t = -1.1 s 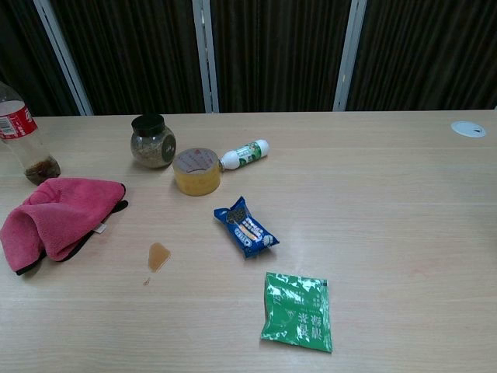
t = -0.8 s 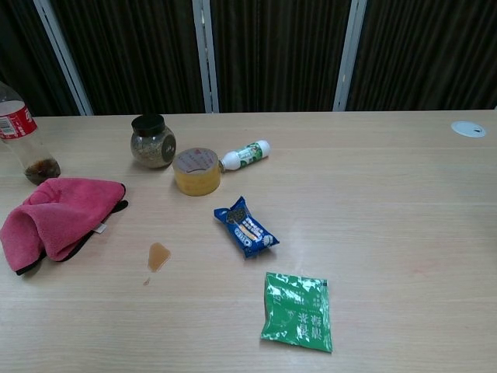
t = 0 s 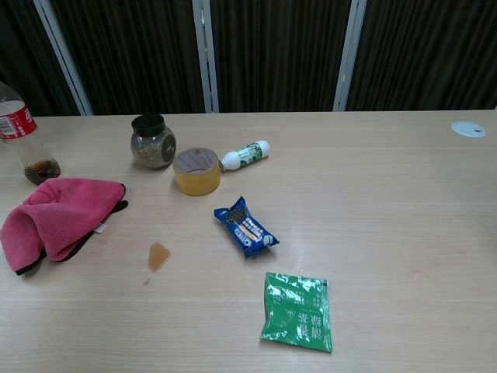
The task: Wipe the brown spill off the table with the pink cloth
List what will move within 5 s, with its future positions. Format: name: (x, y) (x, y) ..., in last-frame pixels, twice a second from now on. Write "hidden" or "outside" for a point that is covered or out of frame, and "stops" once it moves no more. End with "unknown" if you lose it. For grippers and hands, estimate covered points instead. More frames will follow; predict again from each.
pink cloth: (61, 220) (61, 220) (61, 220) (65, 221) (73, 218) (98, 218) (145, 254) (183, 269) (148, 239) (81, 223) (104, 225)
robot's left hand: outside outside (27, 187) (49, 192) (50, 198) (89, 196) (151, 246) (186, 259) (128, 215) (41, 192) (98, 203)

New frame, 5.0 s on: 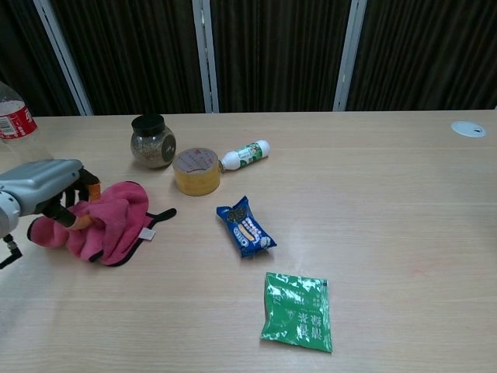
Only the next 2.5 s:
pink cloth: (99, 225) (162, 231) (152, 206) (76, 190) (53, 230) (53, 230)
robot's left hand: (90, 201) (170, 209) (148, 165) (58, 140) (13, 162) outside

